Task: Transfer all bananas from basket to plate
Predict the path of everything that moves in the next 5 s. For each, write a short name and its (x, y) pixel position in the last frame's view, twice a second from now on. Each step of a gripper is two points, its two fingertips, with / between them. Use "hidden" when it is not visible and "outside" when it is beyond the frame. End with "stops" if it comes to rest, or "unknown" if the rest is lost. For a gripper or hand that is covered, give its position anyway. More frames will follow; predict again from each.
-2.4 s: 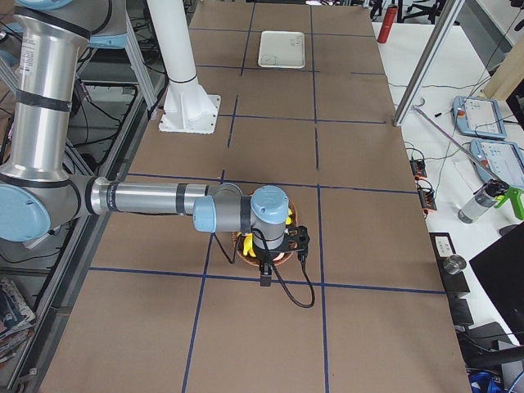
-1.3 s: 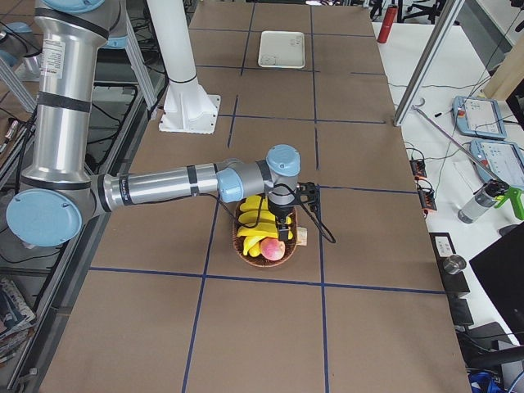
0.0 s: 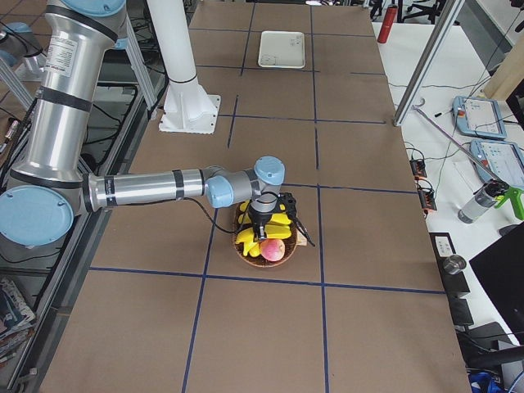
yellow banana: (264, 233) (279, 214) (293, 195) (298, 163) (303, 130) (305, 104) (302, 95) (298, 86) (296, 81) stops
robot's left gripper: outside outside outside outside (306, 13)/(304, 17) (302, 36)/(303, 38) (302, 55)/(307, 56) (300, 67)/(308, 66) (293, 77)/(299, 75) (291, 81)/(298, 80) (293, 84)/(296, 83)
robot's right gripper: (254, 230)/(256, 240) (260, 222)/(262, 231) (282, 196)/(285, 205) (297, 155)/(302, 163) (296, 118)/(299, 126) (293, 104)/(295, 112) (287, 87)/(287, 95) (284, 81)/(284, 89) (283, 77)/(283, 85) stops

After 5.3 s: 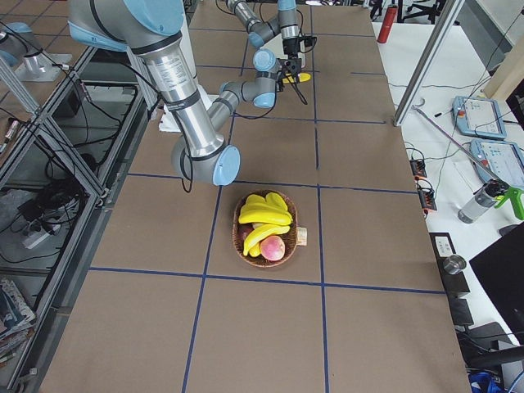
yellow banana: (295, 79) (301, 70) (303, 62) (297, 53) (291, 44) (287, 37) stops
robot's left gripper: (294, 83)/(297, 83) (297, 79)/(300, 79) (307, 61)/(310, 62) (295, 45)/(297, 47) (288, 35)/(289, 38) (287, 32)/(289, 36) (289, 27)/(291, 34) (293, 25)/(296, 30) stops
robot's right gripper: (282, 73)/(282, 85) (284, 70)/(284, 89) (294, 88)/(292, 105) (299, 102)/(299, 118) (303, 109)/(304, 124) (304, 109)/(304, 125) (302, 116)/(303, 132) (286, 149)/(290, 166) (268, 186)/(269, 205) (267, 200)/(268, 218) (266, 204)/(266, 221)

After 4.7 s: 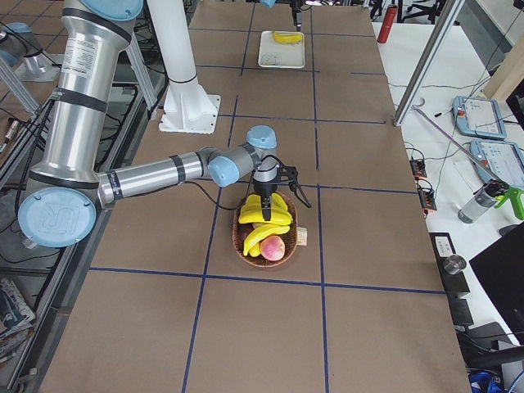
yellow banana: (265, 217) (265, 217) (264, 214) (263, 210) (262, 206) (274, 184) (286, 158) (289, 134) (293, 110) (294, 93) (293, 89)
robot's left gripper: (294, 25)/(297, 30) (294, 25)/(296, 30) (294, 25)/(297, 30) (294, 25)/(297, 30) (294, 25)/(297, 30) (294, 25)/(297, 30) (302, 33)/(308, 35) (305, 47)/(313, 48) (302, 64)/(312, 64) (297, 77)/(307, 76) (295, 83)/(305, 82)
robot's right gripper: (267, 203)/(267, 220) (264, 207)/(264, 222) (261, 211)/(261, 224) (261, 213)/(261, 222) (257, 203)/(258, 212) (267, 175)/(269, 184) (283, 153)/(285, 162) (290, 118)/(291, 126) (290, 99)/(290, 107) (286, 88)/(287, 96) (284, 82)/(285, 90)

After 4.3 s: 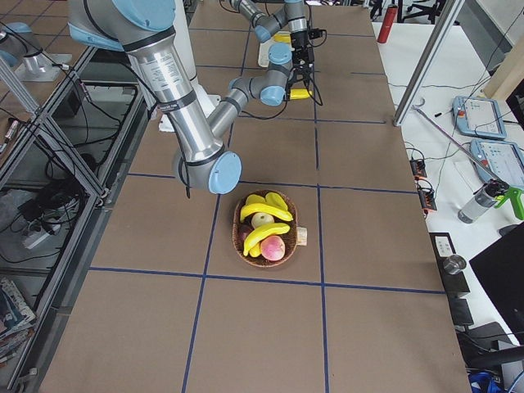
yellow banana: (295, 94) (293, 90) (292, 86) (292, 84) (292, 84) hidden hidden hidden (291, 46) (287, 41) (287, 42)
robot's left gripper: (298, 74)/(309, 73) (295, 81)/(305, 80) (294, 85)/(304, 85) (294, 88)/(301, 88) (294, 89)/(299, 89) (296, 88)/(300, 87) (300, 83)/(305, 83) (307, 62)/(312, 62) (297, 46)/(301, 47) (290, 41)/(293, 43) (292, 34)/(297, 39)
robot's right gripper: (287, 90)/(288, 98) (284, 84)/(285, 92) (284, 80)/(284, 89) (284, 80)/(285, 89) (284, 80)/(284, 89) (284, 77)/(284, 91) (290, 75)/(290, 94) (300, 93)/(299, 110) (308, 113)/(310, 127) (308, 121)/(312, 135) (307, 121)/(311, 135)

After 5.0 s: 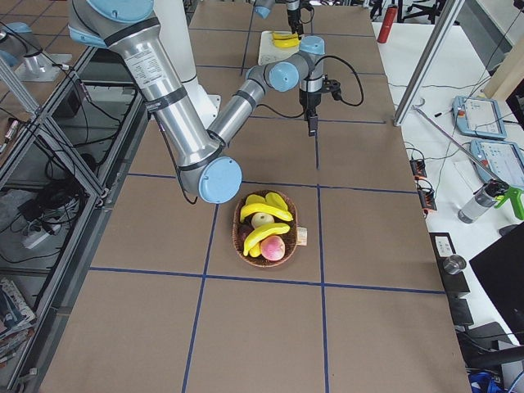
yellow banana: (266, 210) (266, 210) (266, 210) (266, 210) (266, 210) (266, 210) (266, 207) (267, 200) (267, 192) (278, 168) (296, 134)
robot's left gripper: (292, 34)/(297, 39) (294, 27)/(300, 32) (299, 26)/(305, 30) (300, 27)/(305, 30) (300, 27)/(306, 30) (300, 27)/(306, 30) (300, 27)/(306, 30) (300, 27)/(306, 30) (301, 27)/(306, 30) (303, 28)/(308, 31) (306, 40)/(314, 42)
robot's right gripper: (306, 121)/(311, 135) (299, 130)/(305, 145) (280, 163)/(287, 178) (272, 188)/(279, 202) (267, 195)/(274, 207) (265, 200)/(271, 210) (264, 205)/(269, 213) (265, 208)/(269, 214) (265, 197)/(268, 202) (277, 163)/(281, 168) (293, 131)/(295, 137)

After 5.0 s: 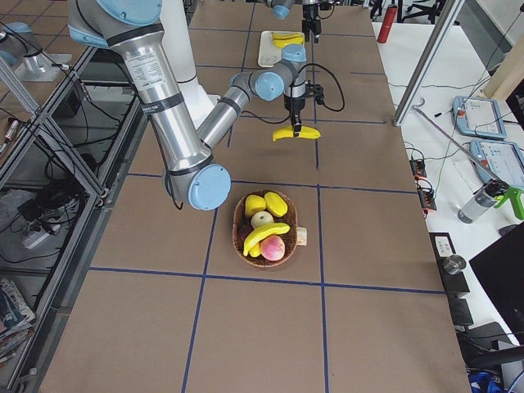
yellow banana: (296, 133) (297, 118) (298, 103) (298, 90) (296, 88) (295, 85) hidden hidden hidden hidden (288, 47)
robot's left gripper: (306, 41)/(314, 42) (306, 56)/(316, 56) (301, 73)/(312, 72) (298, 81)/(309, 81) (297, 85)/(306, 85) (299, 88)/(304, 89) (300, 88)/(304, 88) (305, 82)/(308, 82) (311, 62)/(315, 63) (302, 47)/(305, 49) (298, 41)/(301, 44)
robot's right gripper: (293, 130)/(295, 136) (295, 112)/(296, 119) (294, 95)/(295, 103) (291, 85)/(292, 93) (288, 82)/(289, 90) (288, 81)/(289, 89) (288, 79)/(289, 91) (294, 79)/(294, 97) (303, 99)/(303, 115) (307, 118)/(309, 133) (308, 123)/(311, 138)

